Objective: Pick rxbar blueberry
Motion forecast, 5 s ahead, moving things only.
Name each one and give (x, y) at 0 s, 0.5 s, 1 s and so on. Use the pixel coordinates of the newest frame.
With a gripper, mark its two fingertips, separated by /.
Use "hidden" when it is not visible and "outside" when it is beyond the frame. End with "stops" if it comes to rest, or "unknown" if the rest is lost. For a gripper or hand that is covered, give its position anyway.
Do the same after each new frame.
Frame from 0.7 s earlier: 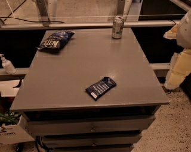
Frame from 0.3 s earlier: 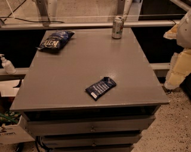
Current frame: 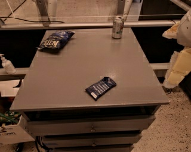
robot gripper: (167, 86)/(163, 35) (149, 92)/(146, 42) (135, 94)/(133, 45) (124, 95)/(123, 47) (113, 96)/(113, 48) (106, 94)/(107, 49) (102, 94)/(102, 52) (105, 98)/(104, 57) (107, 100)/(105, 60) (107, 101)/(105, 62) (104, 102)/(101, 64)

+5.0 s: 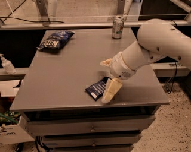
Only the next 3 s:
dark blue RXBAR blueberry bar: (101, 88) (101, 86) (102, 86) (105, 85) (107, 82) (110, 77) (111, 74)
robot gripper: (104, 102)/(101, 64) (101, 95)/(99, 73) (102, 91)/(101, 77) (105, 88)/(104, 76) (107, 85)/(107, 73) (110, 80)/(109, 69) (112, 77)/(112, 65)

